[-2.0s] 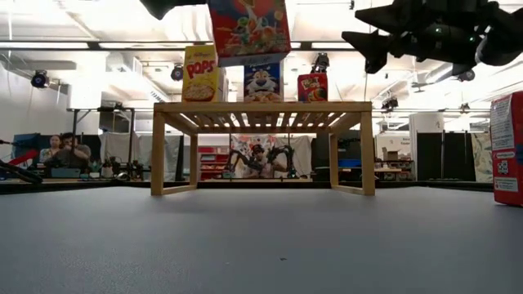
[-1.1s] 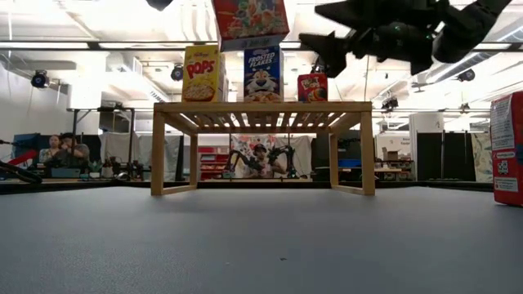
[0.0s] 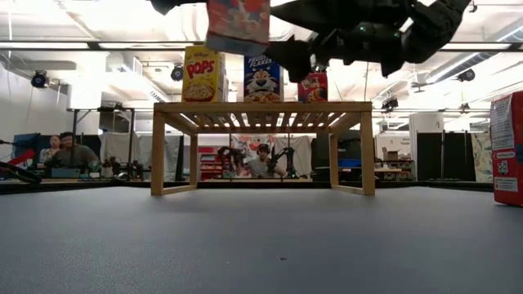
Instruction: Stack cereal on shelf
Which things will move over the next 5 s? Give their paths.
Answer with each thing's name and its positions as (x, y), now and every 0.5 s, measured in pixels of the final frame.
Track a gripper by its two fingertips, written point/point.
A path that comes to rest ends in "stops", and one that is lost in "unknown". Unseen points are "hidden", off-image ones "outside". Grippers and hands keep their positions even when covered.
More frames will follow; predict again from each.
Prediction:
red Froot Loops cereal box: (239, 12) (229, 21) (239, 4) (241, 5) (243, 5) (252, 5) (270, 4) (289, 3) (308, 16) (329, 48) (320, 80)
robot's left gripper: (231, 0)/outside (228, 8)/outside outside outside outside outside outside outside outside outside outside
robot's right gripper: (276, 15)/(262, 44) (275, 5)/(255, 38) outside/(254, 30) (267, 1)/(252, 32) (266, 3)/(252, 33) (263, 8)/(254, 29) (263, 10)/(255, 27) (277, 9)/(269, 25) (324, 19)/(323, 27) (338, 54)/(335, 60) (330, 87)/(329, 92)

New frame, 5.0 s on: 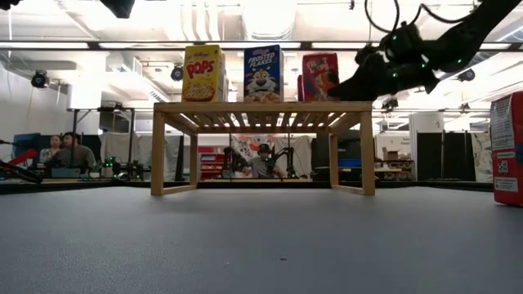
red Froot Loops cereal box: (516, 149) (516, 149) (516, 149) (516, 149) (516, 149) (516, 149) (516, 149) (516, 149) (516, 149) (472, 101) (429, 53)
robot's left gripper: outside outside outside outside outside outside outside (214, 1)/outside stops
robot's right gripper: (330, 87)/(329, 92) (329, 93)/(327, 97) (330, 89)/(328, 97) (354, 73)/(352, 82) (387, 3)/(373, 25) (403, 4)/(382, 32) (465, 31)/(433, 62) outside/(504, 74) outside/(516, 105) outside/(521, 106) (510, 46)/(486, 61)

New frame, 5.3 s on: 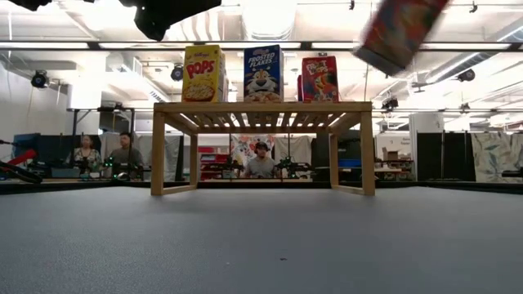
red Froot Loops cereal box: (403, 24) (356, 39) (335, 54) (332, 68) (331, 71) (326, 72) stops
robot's left gripper: outside (215, 0)/outside (215, 0)/outside outside (215, 0)/outside outside outside outside outside (147, 13)/outside (128, 39)/(125, 33)
robot's right gripper: outside/(411, 1) (354, 4)/(350, 9) (337, 38)/(333, 41) (336, 45)/(333, 48) (334, 50)/(330, 52) (329, 47)/(324, 51) (334, 41)/(330, 44) (348, 16)/(347, 21) (361, 3)/(360, 11) (375, 12)/(369, 22) (383, 41)/(382, 44)

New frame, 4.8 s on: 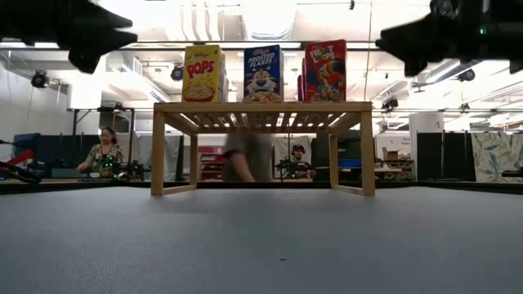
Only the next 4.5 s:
robot's left gripper: (135, 37)/(131, 24) (121, 42)/(121, 42) (123, 67)/(123, 67) stops
robot's right gripper: (382, 28)/(377, 36) (399, 37)/(399, 37) (403, 77)/(403, 77) (399, 98)/(399, 98) stops

